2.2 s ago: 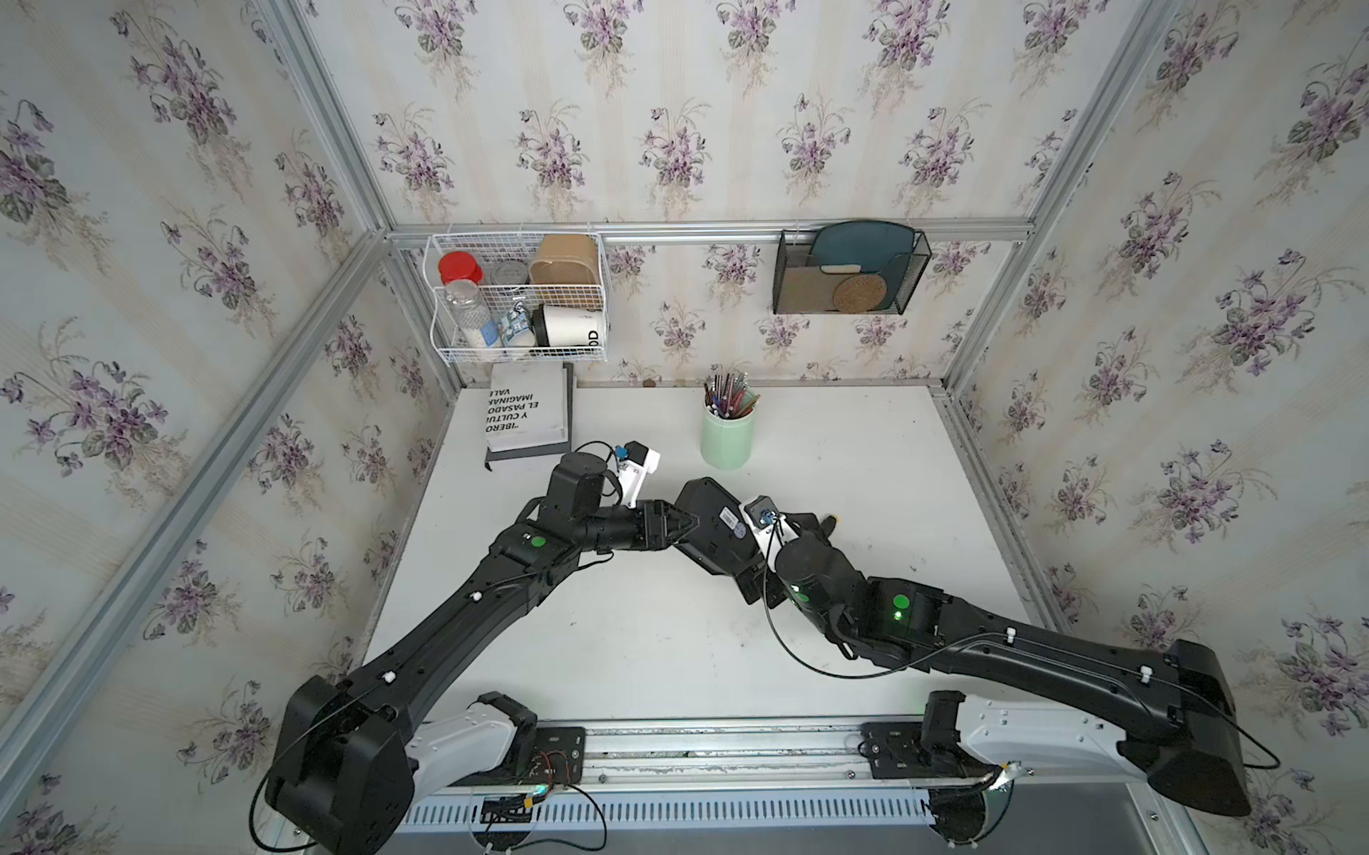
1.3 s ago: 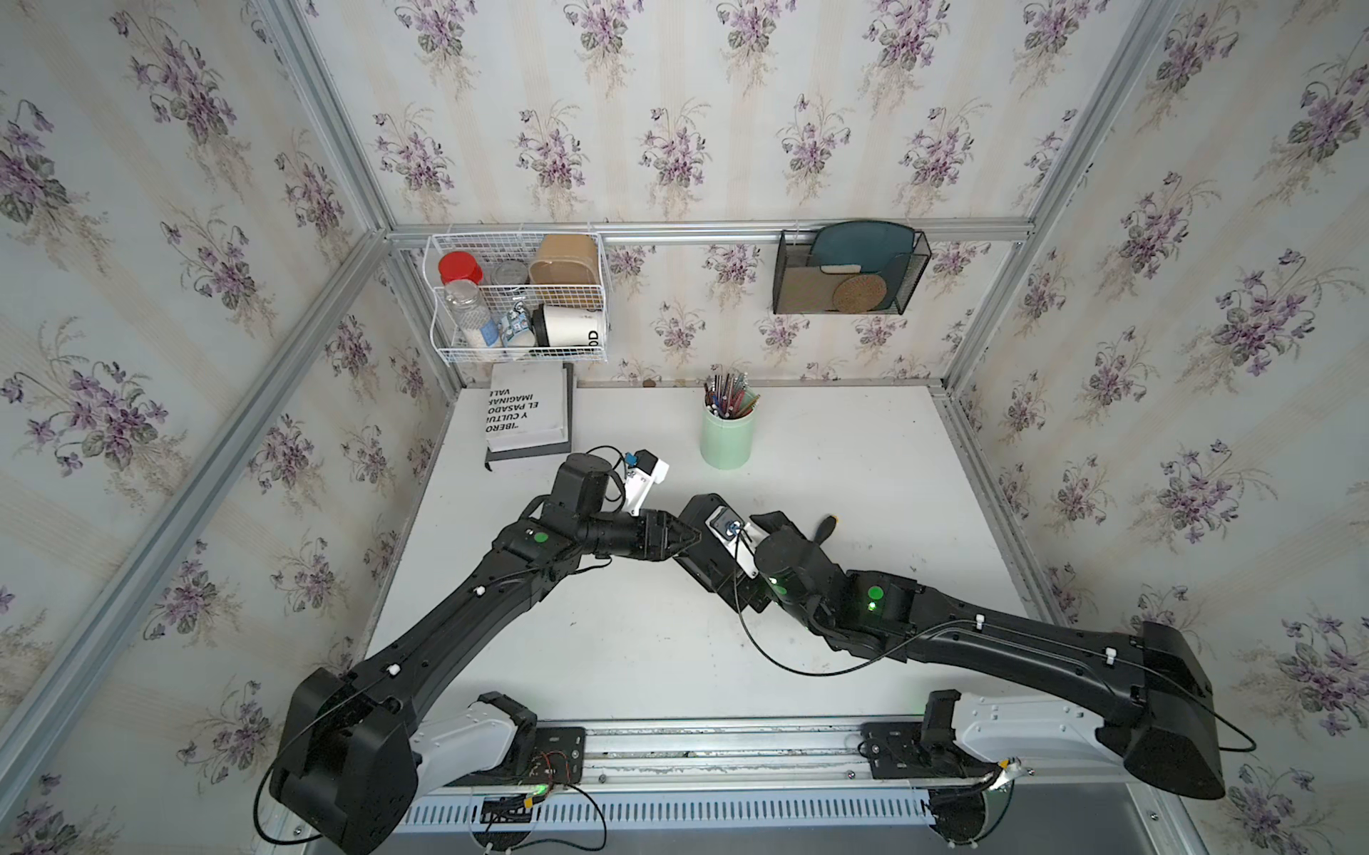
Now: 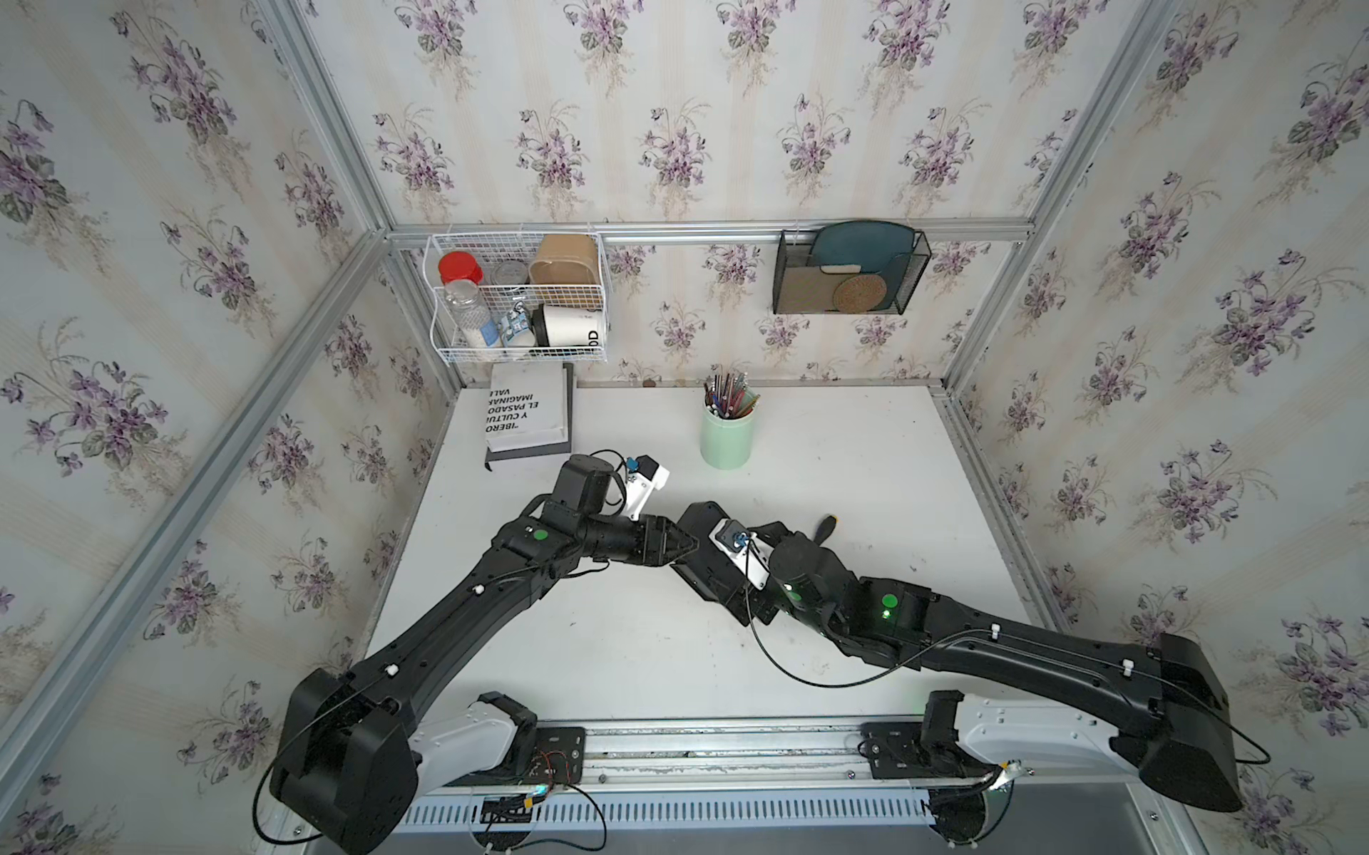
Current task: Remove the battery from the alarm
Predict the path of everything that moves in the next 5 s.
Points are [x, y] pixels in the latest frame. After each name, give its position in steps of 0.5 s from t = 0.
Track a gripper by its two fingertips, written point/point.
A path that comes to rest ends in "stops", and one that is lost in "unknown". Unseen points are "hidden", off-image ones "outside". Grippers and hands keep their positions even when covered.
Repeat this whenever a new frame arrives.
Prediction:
robot's right gripper: [712, 579]/[748, 532] [710, 568]/[748, 523] [711, 568]/[747, 523] [708, 569]/[744, 525] [719, 546]/[759, 505] [719, 563]/[757, 520] [708, 581]/[742, 536] [706, 569]/[742, 526] [733, 525]/[779, 491] [713, 580]/[746, 535] [707, 580]/[740, 535]

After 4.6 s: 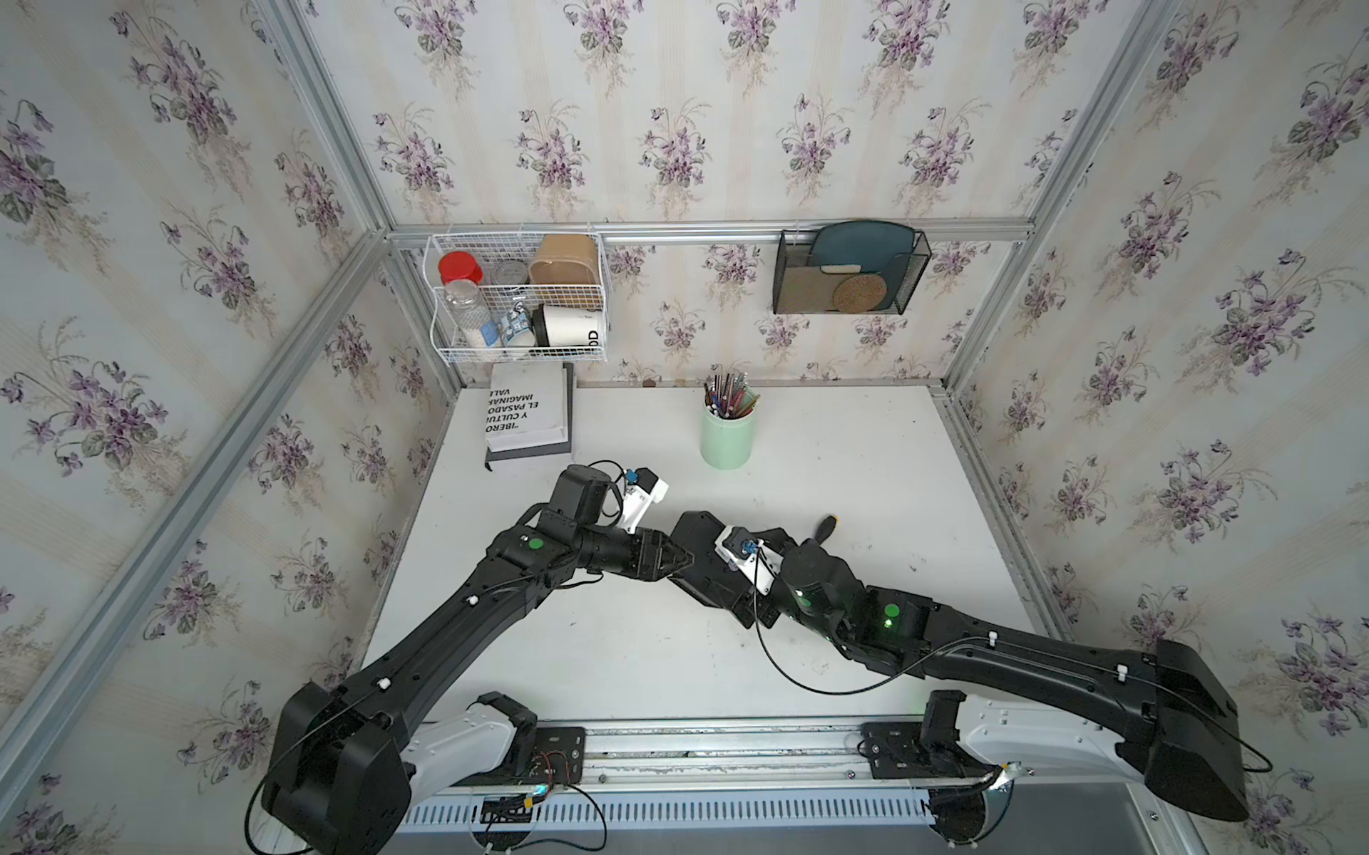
small black battery cover: [702, 571] [702, 569] [708, 554] [741, 598] [774, 643] [781, 652] stops
black and yellow screwdriver: [815, 545] [815, 545] [815, 545] [815, 545] [815, 545] [815, 545] [815, 545] [815, 545] [816, 545] [821, 546] [787, 536]
robot's left gripper: [678, 555]/[692, 558] [679, 554]/[693, 556] [681, 547]/[695, 547] [677, 562]/[691, 561] [680, 562]/[695, 560] [687, 569]/[701, 563] [667, 585]/[690, 577] [651, 563]/[680, 559] [647, 551]/[677, 550] [663, 549]/[692, 552] [747, 552]/[770, 568]
robot's right gripper: [713, 582]/[747, 537] [706, 579]/[739, 534] [716, 558]/[753, 518] [747, 529]/[795, 497] [792, 498]/[842, 493] [837, 512]/[885, 531] [823, 514]/[865, 534] [810, 518]/[845, 533] [813, 522]/[839, 530] [816, 519]/[831, 522] [782, 505]/[797, 508]

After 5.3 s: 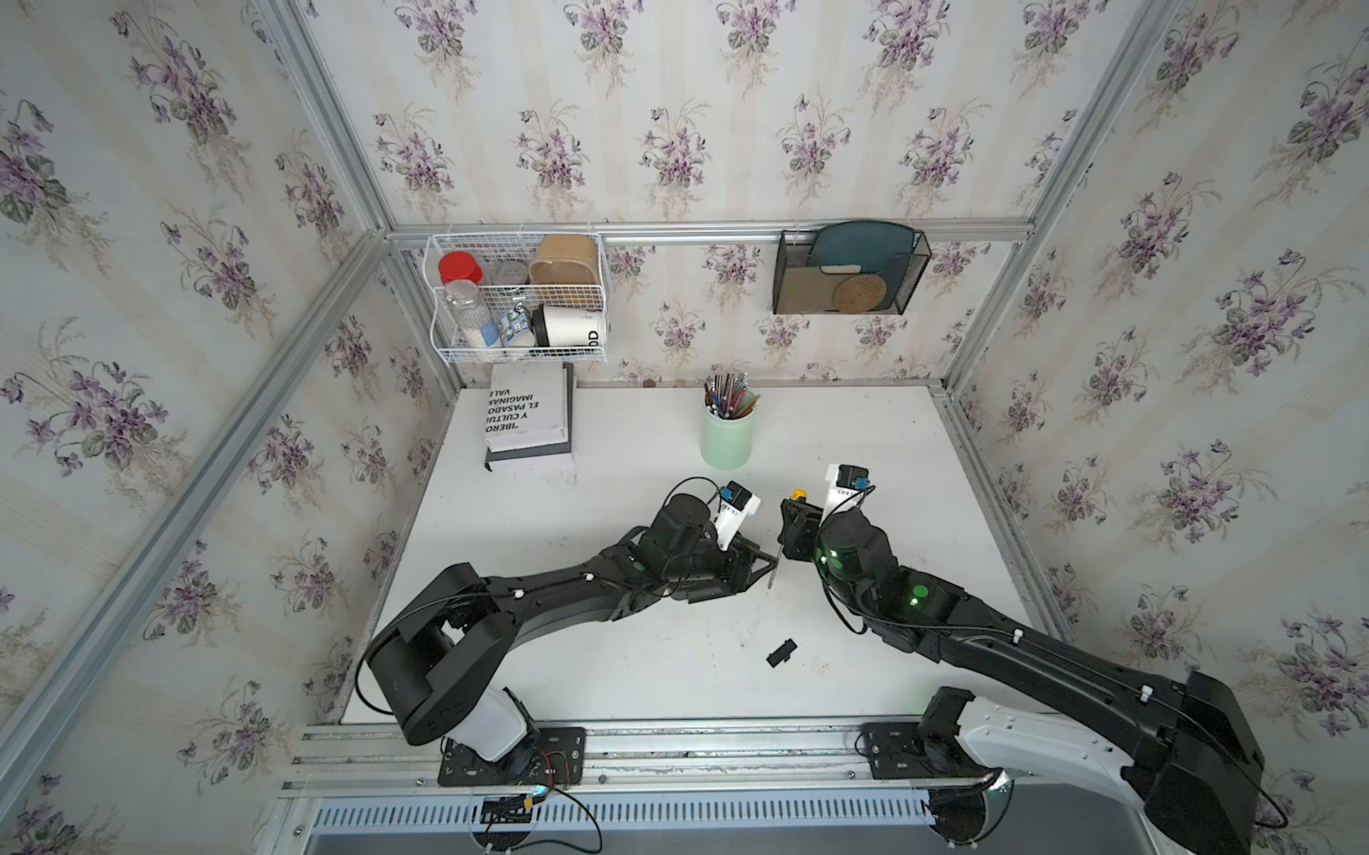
black and yellow screwdriver: [785, 534] [781, 528] [768, 515] [757, 519] [743, 524] [732, 529] [735, 535] stops
robot's left gripper: [759, 549]/[776, 562] [773, 548]/[778, 552] [757, 541]/[758, 542] [752, 539]/[753, 541] [723, 527]/[746, 555] [652, 567]/[676, 567] [661, 580]/[679, 577] [670, 571]/[681, 570] stops
robot's right gripper: [783, 503]/[797, 506] [776, 495]/[791, 498] [763, 484]/[790, 489] [745, 497]/[757, 499] [750, 492]/[759, 493] [726, 505]/[738, 503] [724, 520]/[736, 518] [719, 522]/[731, 519] [713, 510]/[724, 510] [768, 500]/[780, 502] [731, 511]/[743, 511]

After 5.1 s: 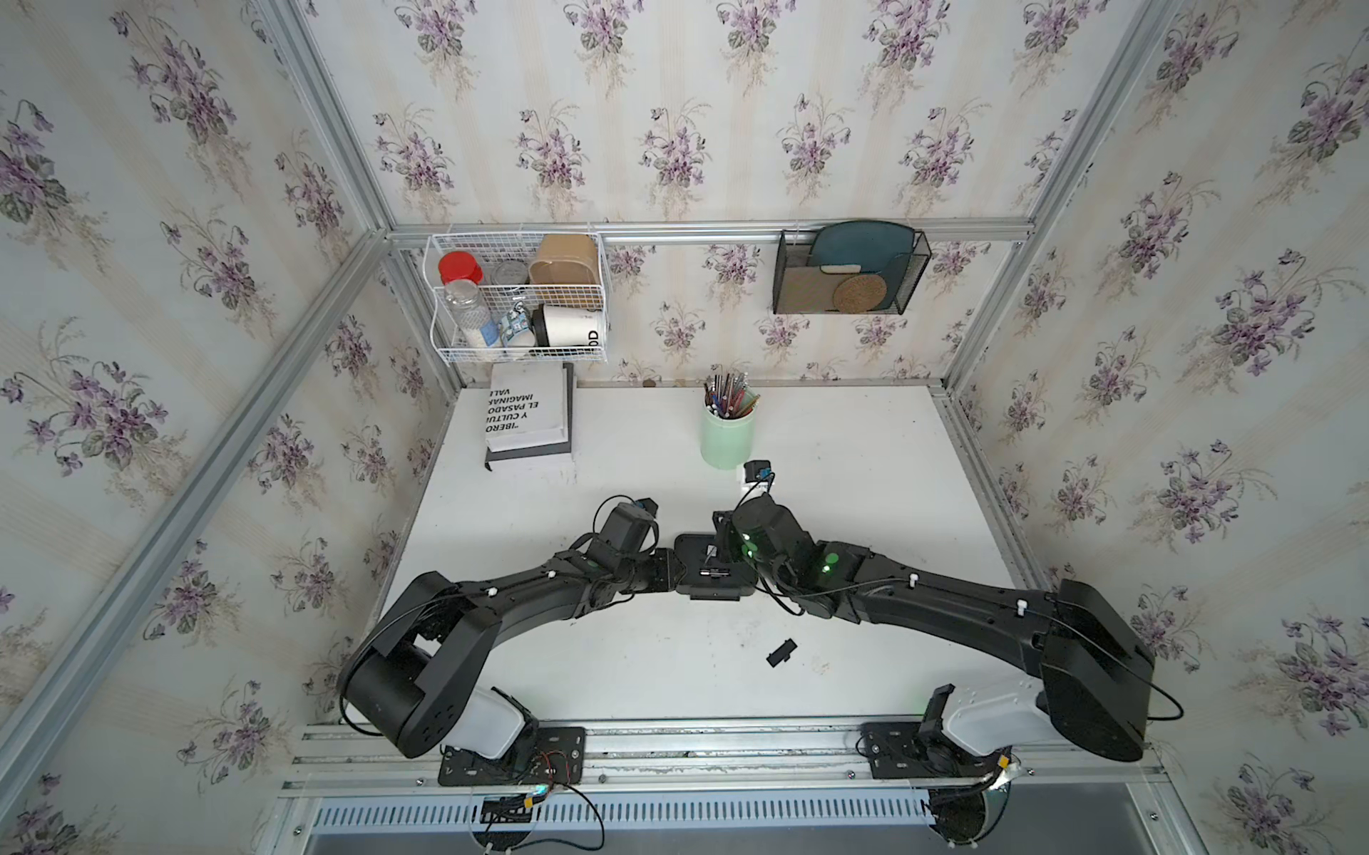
black and yellow screwdriver: [725, 541] hidden hidden hidden hidden hidden hidden hidden hidden hidden [753, 541]
robot's right gripper: [716, 514]/[728, 514] [696, 524]/[709, 521] [704, 527]/[718, 525] [701, 527]/[714, 525] [699, 526]/[713, 524] [698, 524]/[711, 522] [704, 525]/[717, 521] [731, 519]/[745, 516] [733, 514]/[746, 512] [736, 517]/[750, 515] [743, 518]/[756, 518]

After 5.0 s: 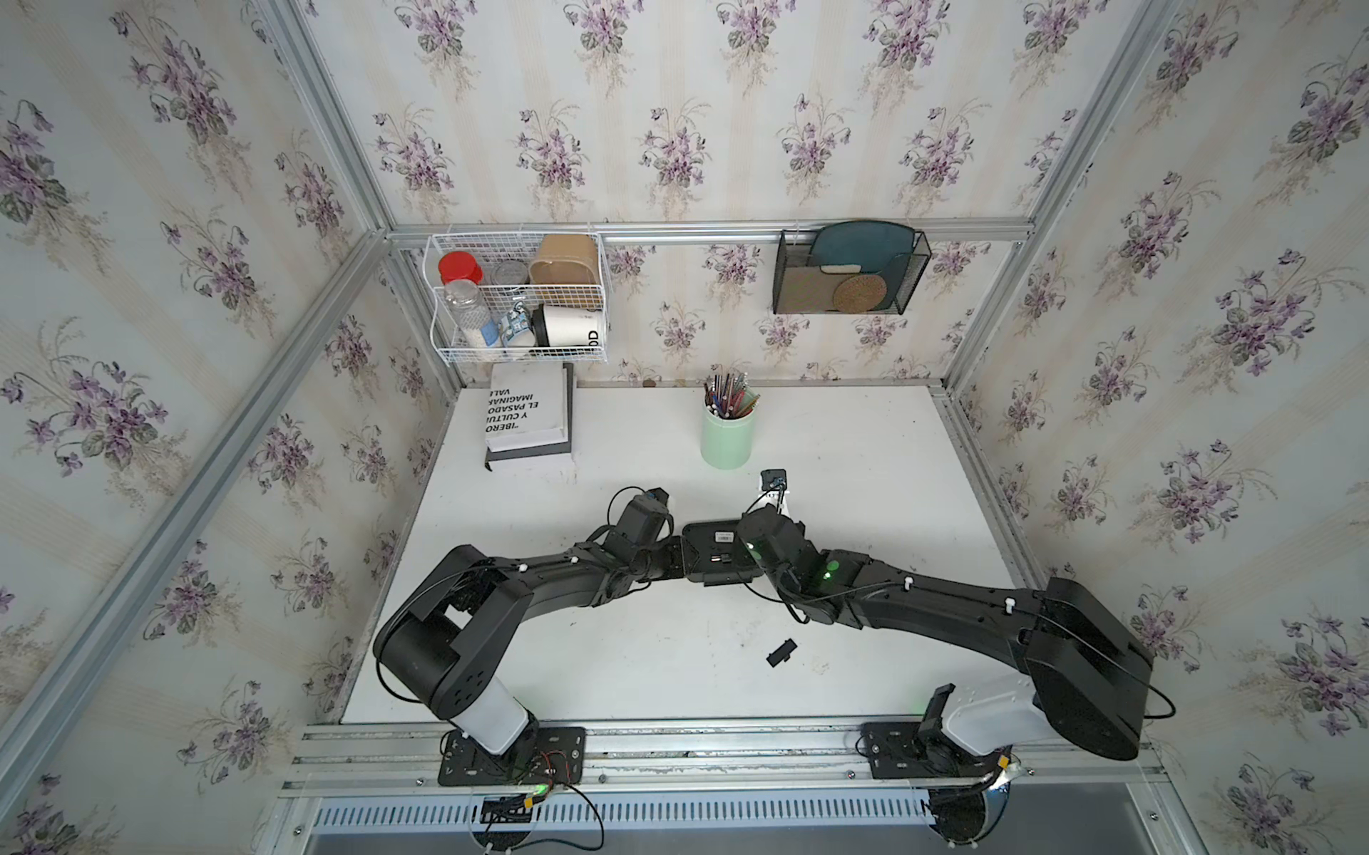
robot's right gripper: [743, 518]/[756, 518] [750, 511]/[761, 513] [739, 494]/[747, 498] [760, 513]/[771, 516] [760, 519]/[771, 521] [750, 509]/[760, 512] [764, 515]/[775, 517] [760, 519]/[771, 520] [761, 523]/[771, 524] [761, 517]/[771, 520] [769, 497]/[777, 500]

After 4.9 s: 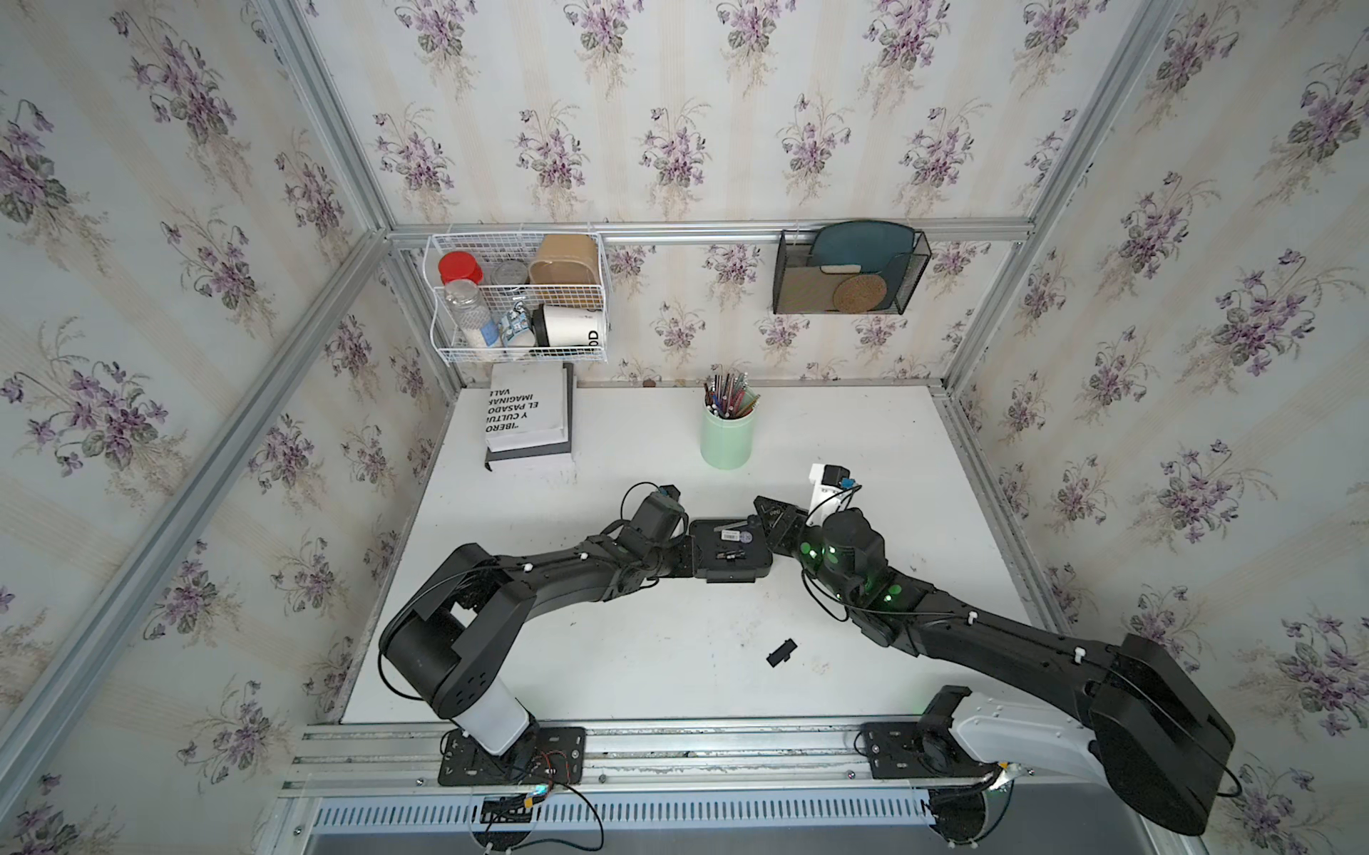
robot's left gripper: [687, 557]/[700, 556] [686, 559]/[700, 559] [689, 559]/[702, 559] [687, 560]/[700, 560] [675, 551]/[691, 553] [681, 558]/[694, 559] [685, 557]/[697, 558] [680, 554]/[692, 556] [693, 544]/[707, 550] [709, 551]/[722, 561] [716, 554]/[728, 565]
robot's right gripper: [758, 499]/[766, 501] [783, 524]/[792, 527] [775, 524]/[783, 528] [758, 492]/[765, 495] [786, 506]/[795, 509] [777, 521]/[785, 524] [770, 516]/[778, 519] [753, 489]/[760, 492] [785, 510]/[793, 514] [782, 518]/[791, 521] [773, 517]/[782, 520]

